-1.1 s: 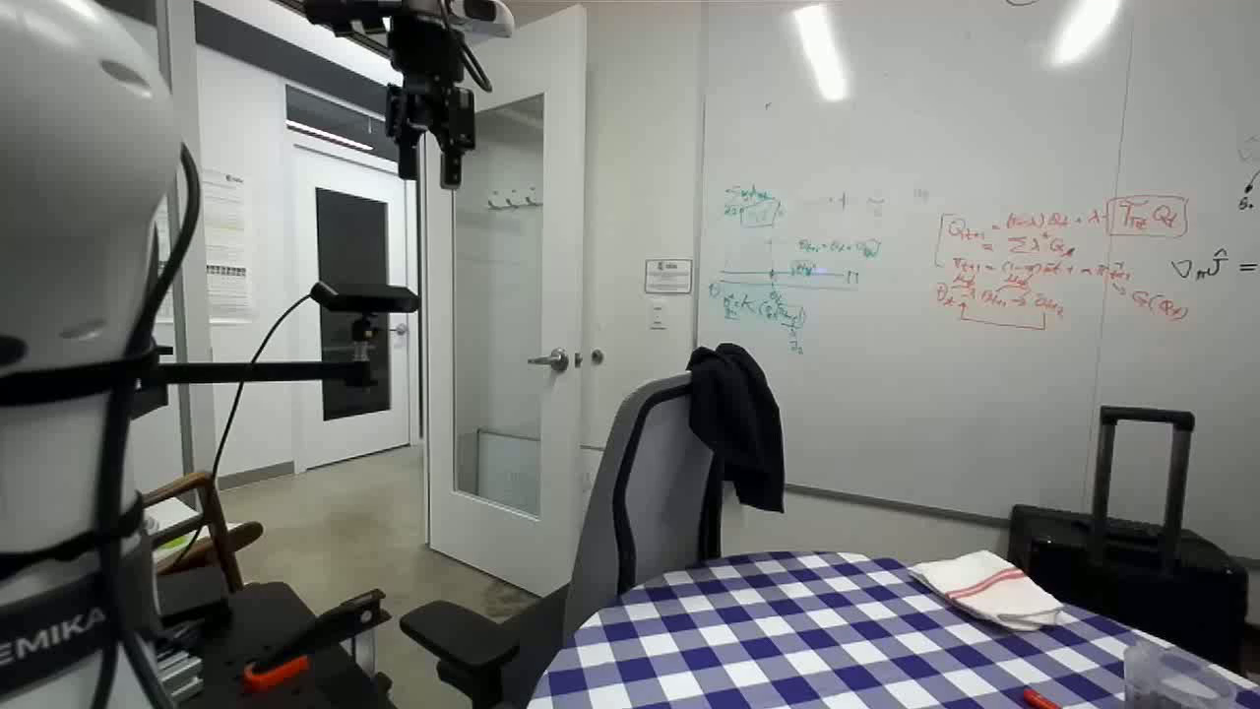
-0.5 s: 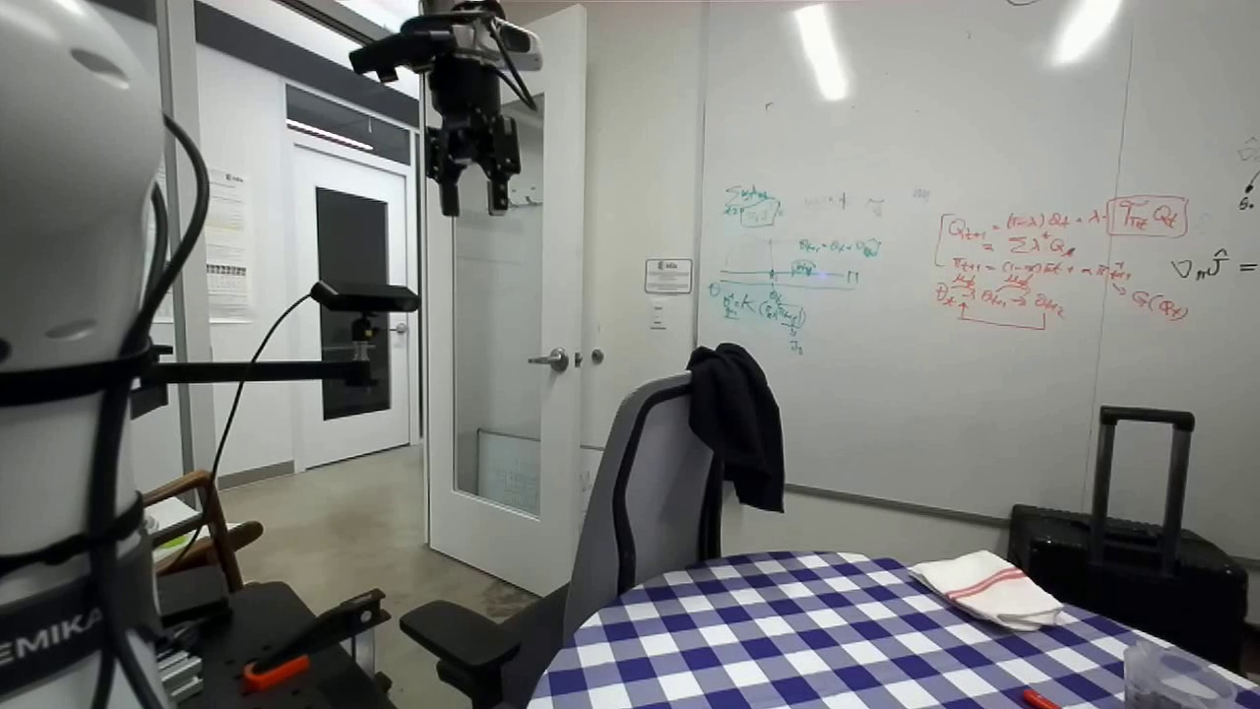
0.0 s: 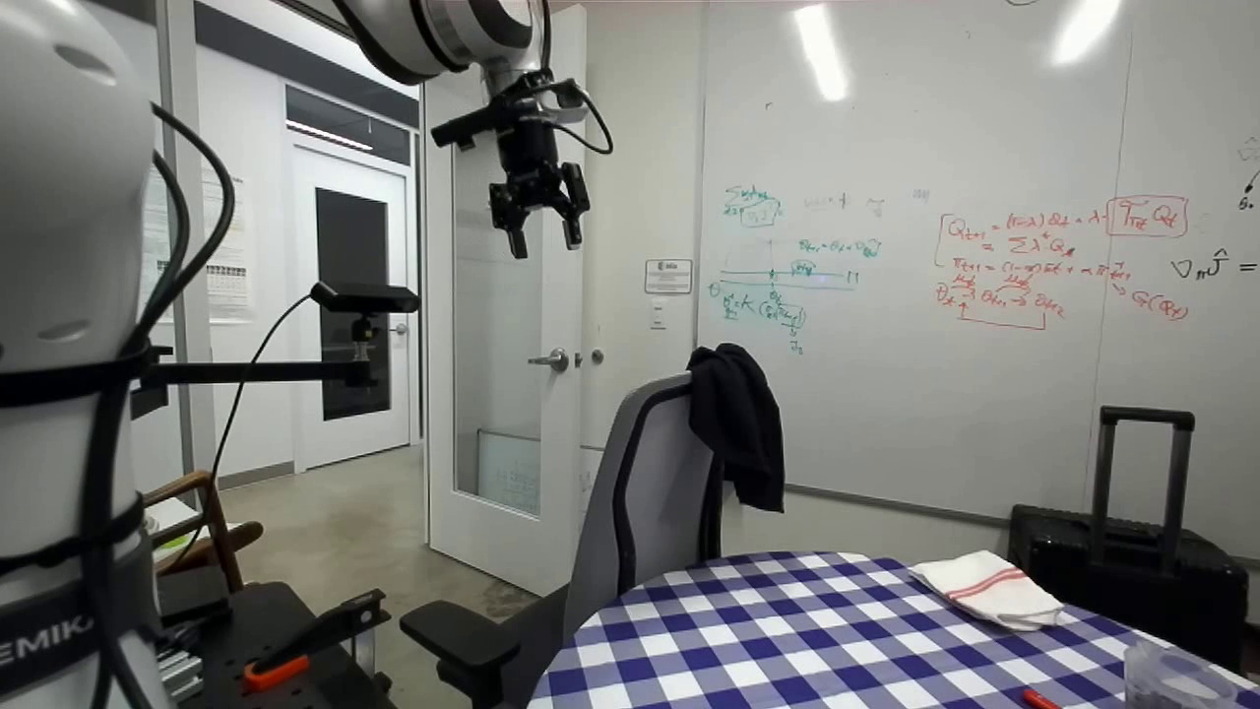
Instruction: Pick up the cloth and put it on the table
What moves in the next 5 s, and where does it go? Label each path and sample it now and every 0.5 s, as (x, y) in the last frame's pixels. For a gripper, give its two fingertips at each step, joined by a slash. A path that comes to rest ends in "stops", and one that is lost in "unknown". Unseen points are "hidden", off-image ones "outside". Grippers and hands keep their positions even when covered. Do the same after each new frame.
black cloth: (738, 423) (738, 423) (738, 423) (738, 423) (738, 423) (738, 423) (732, 418) (738, 438) (749, 469) (759, 500) (761, 519)
gripper: (575, 249)/(527, 259) (627, 270)/(579, 279) (682, 299)/(634, 313) (690, 333)/(644, 347) (712, 340)/(667, 356) (709, 356)/(679, 368) (703, 343)/(699, 344) (751, 287)/(749, 287) (790, 297)/(788, 297) (803, 328)/(801, 329) (798, 344)/(797, 345)

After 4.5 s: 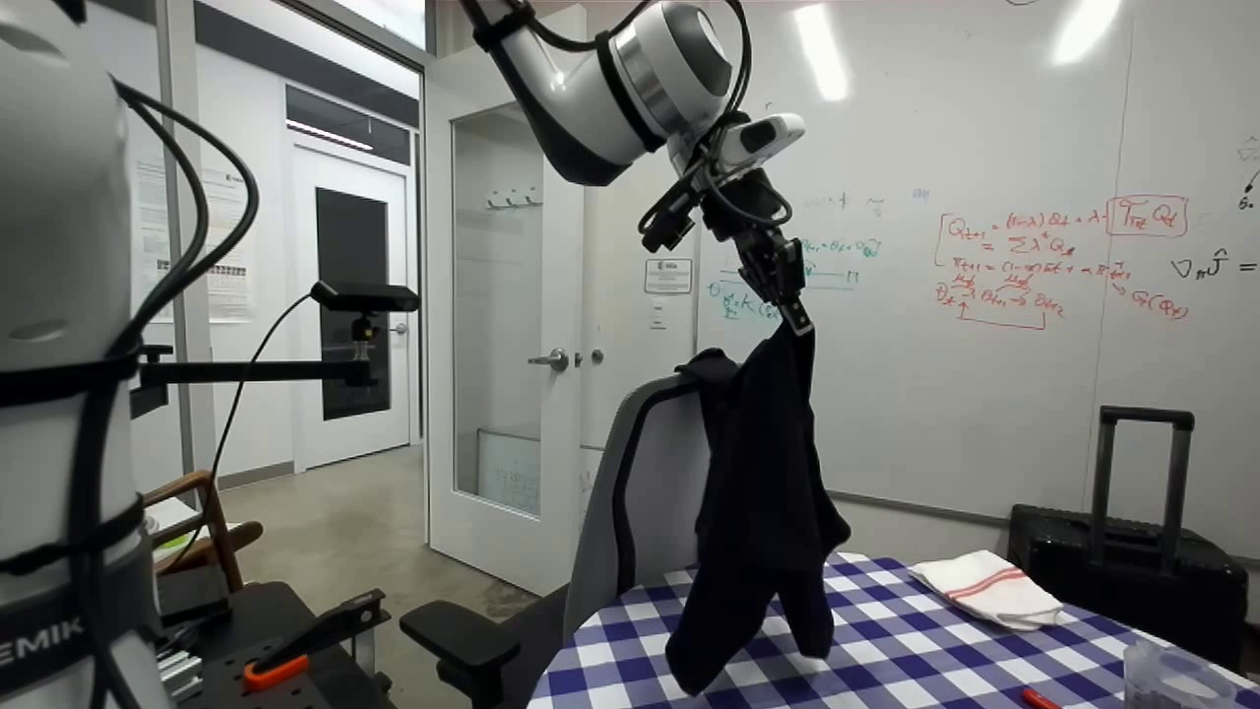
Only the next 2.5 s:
black cloth: (760, 502) (761, 520) (763, 537) (761, 573) (752, 656) (752, 668)
gripper: (804, 331)/(803, 331) (797, 344)/(796, 344) (796, 345)/(795, 345) (797, 345)/(795, 346) (874, 368)/(862, 366) (888, 378)/(875, 375)

